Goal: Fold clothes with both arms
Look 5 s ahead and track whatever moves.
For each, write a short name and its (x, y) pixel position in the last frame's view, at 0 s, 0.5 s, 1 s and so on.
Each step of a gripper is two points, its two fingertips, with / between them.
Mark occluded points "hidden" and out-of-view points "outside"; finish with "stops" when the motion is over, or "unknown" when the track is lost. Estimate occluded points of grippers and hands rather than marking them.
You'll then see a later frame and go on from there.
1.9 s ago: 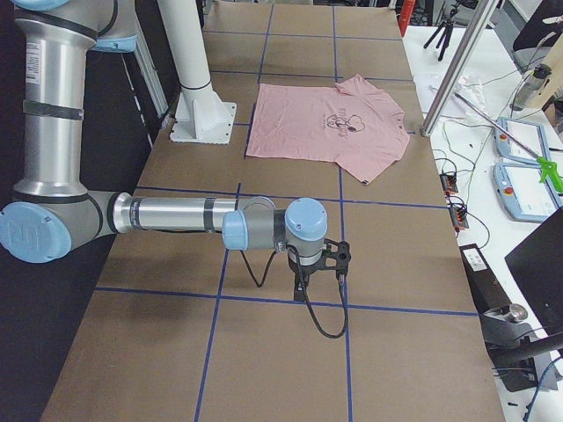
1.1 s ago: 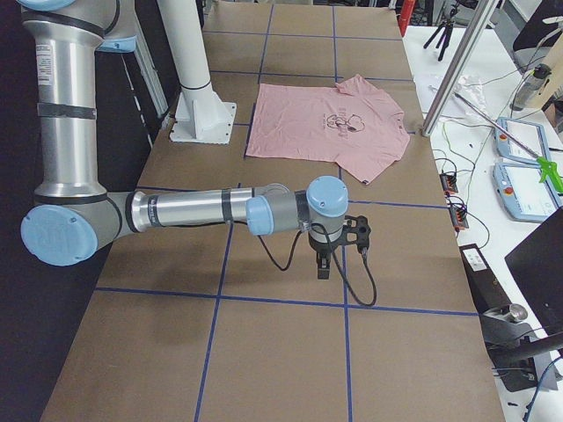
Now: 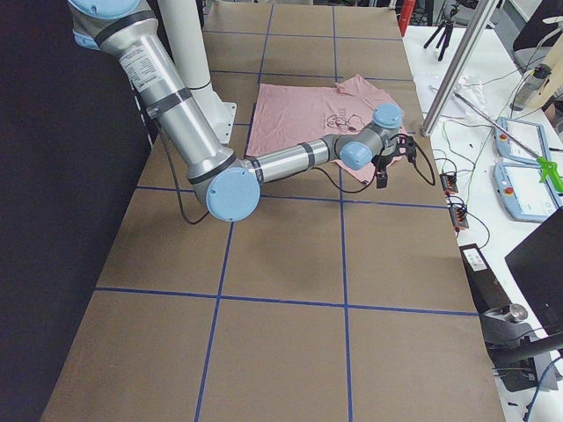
robot's left gripper: (345, 1)/(340, 8) (345, 4)/(341, 11) (345, 3)/(341, 10) (345, 3)/(341, 10) (345, 3)/(341, 10) (345, 4)/(341, 10) (344, 5)/(341, 10) (343, 5)/(340, 10) (345, 4)/(342, 10) (350, 20)/(350, 26) (352, 48)/(355, 57)
robot's right gripper: (374, 166)/(377, 186) (367, 169)/(370, 187) (366, 171)/(369, 188) (365, 174)/(367, 189) (366, 178)/(367, 183) (370, 165)/(370, 166) (368, 133)/(368, 133) (369, 120)/(369, 121) (367, 117)/(369, 127) (361, 112)/(360, 127) (355, 129)/(357, 144)

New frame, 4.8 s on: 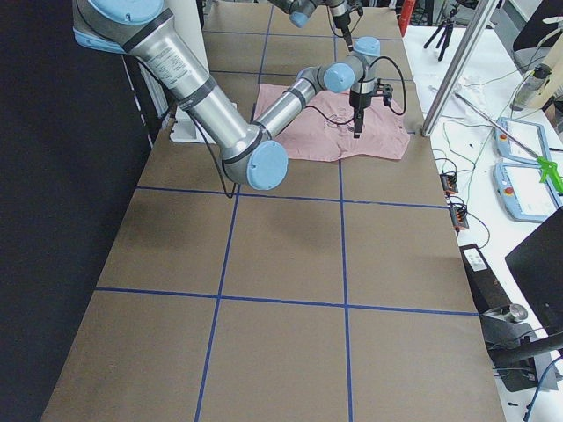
robot's left gripper: (348, 41)/(351, 49) (358, 60)/(361, 69) (358, 70)/(359, 78) (357, 72)/(358, 80) (357, 74)/(358, 81) (358, 78)/(358, 78) (362, 74)/(362, 74) (363, 96)/(363, 96) (365, 106)/(365, 108) (355, 96)/(359, 102) (332, 70)/(335, 78)
robot's right gripper: (357, 120)/(356, 135) (352, 137)/(355, 154) (350, 138)/(352, 156) (350, 138)/(352, 155) (350, 137)/(352, 155) (350, 137)/(352, 155) (350, 138)/(352, 155) (350, 138)/(352, 156) (350, 138)/(352, 156) (348, 138)/(349, 156) (328, 134)/(324, 152)

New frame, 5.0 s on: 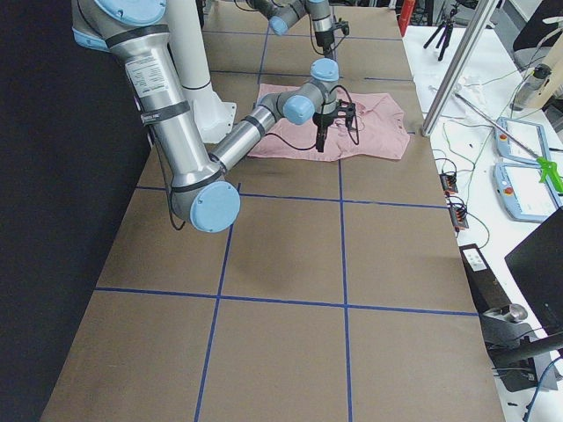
robot's left gripper: (334, 72)/(337, 80) (319, 56)/(320, 63) (317, 54)/(318, 61) (317, 54)/(317, 61) (317, 54)/(317, 62) (317, 54)/(317, 61) (317, 54)/(317, 61) (317, 54)/(317, 61) (310, 59)/(312, 66) (279, 80)/(285, 89) (268, 81)/(274, 91)
robot's right gripper: (330, 134)/(327, 152) (290, 132)/(284, 149) (263, 135)/(257, 150) (257, 142)/(251, 157) (257, 144)/(252, 159) (255, 148)/(250, 163) (253, 151)/(249, 161) (251, 154)/(251, 154) (252, 148)/(252, 149) (256, 146)/(256, 147) (258, 145)/(258, 145)

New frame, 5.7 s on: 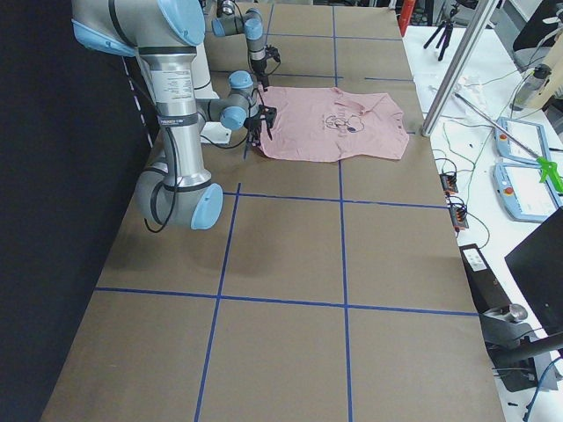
pink T-shirt: (328, 124) (328, 124) (329, 124) (323, 124) (312, 125) (301, 125) (300, 127) (310, 129) (318, 131) (324, 131) (329, 131)
robot's left gripper: (260, 82)/(266, 92) (260, 83)/(265, 92) (262, 89)/(263, 90) (261, 87)/(261, 87) (258, 82)/(259, 82) (241, 69)/(241, 70) (236, 66)/(236, 66) (266, 68)/(266, 68) (303, 72)/(303, 72) (331, 76)/(331, 76) (340, 82)/(340, 82)
robot's right gripper: (259, 145)/(259, 145) (260, 145)/(260, 145) (261, 145)/(261, 145) (262, 143)/(262, 143) (251, 135)/(251, 136) (221, 129)/(221, 130) (227, 127)/(226, 128) (272, 130)/(272, 131) (315, 137)/(315, 138) (344, 146)/(344, 146) (363, 156)/(363, 157)

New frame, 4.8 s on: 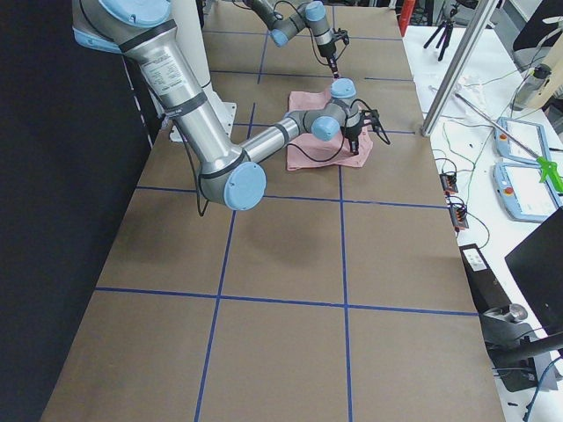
pink T-shirt: (328, 131) (330, 132) (332, 132) (333, 133) (333, 133) (333, 133) (333, 133) (333, 133) (333, 133) (329, 135) (315, 141)
robot's left gripper: (338, 79)/(338, 79) (346, 85)/(346, 85) (347, 86)/(347, 86) (346, 81)/(348, 88) (341, 78)/(343, 86) (336, 75)/(338, 82) (335, 74)/(338, 81) (335, 73)/(337, 81) (335, 73)/(338, 80) stops
robot's right gripper: (358, 155)/(358, 155) (368, 152)/(368, 153) (368, 151)/(368, 152) (364, 144)/(365, 156) (337, 148)/(336, 166) (312, 152)/(308, 168) (306, 156)/(301, 172) (304, 161)/(300, 176) (302, 169)/(301, 173) (298, 168)/(297, 169) (252, 167)/(252, 168)

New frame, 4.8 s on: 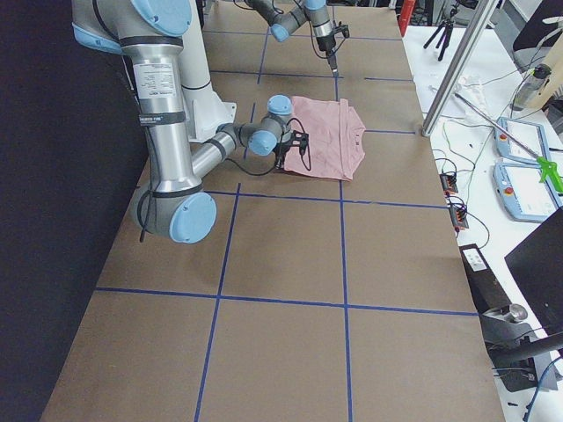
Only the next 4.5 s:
pink T-shirt: (323, 138) (300, 146) (279, 154) stops
robot's left gripper: (334, 71)/(336, 78) (331, 70)/(333, 77) (315, 79)/(318, 86) (290, 96)/(295, 106) (284, 100)/(289, 110) (283, 102)/(288, 112) (283, 104)/(287, 113) (284, 108)/(285, 112) stops
robot's right gripper: (272, 169)/(272, 169) (224, 164)/(223, 164) (234, 139)/(229, 151) (261, 119)/(254, 137) (265, 117)/(257, 136) stops

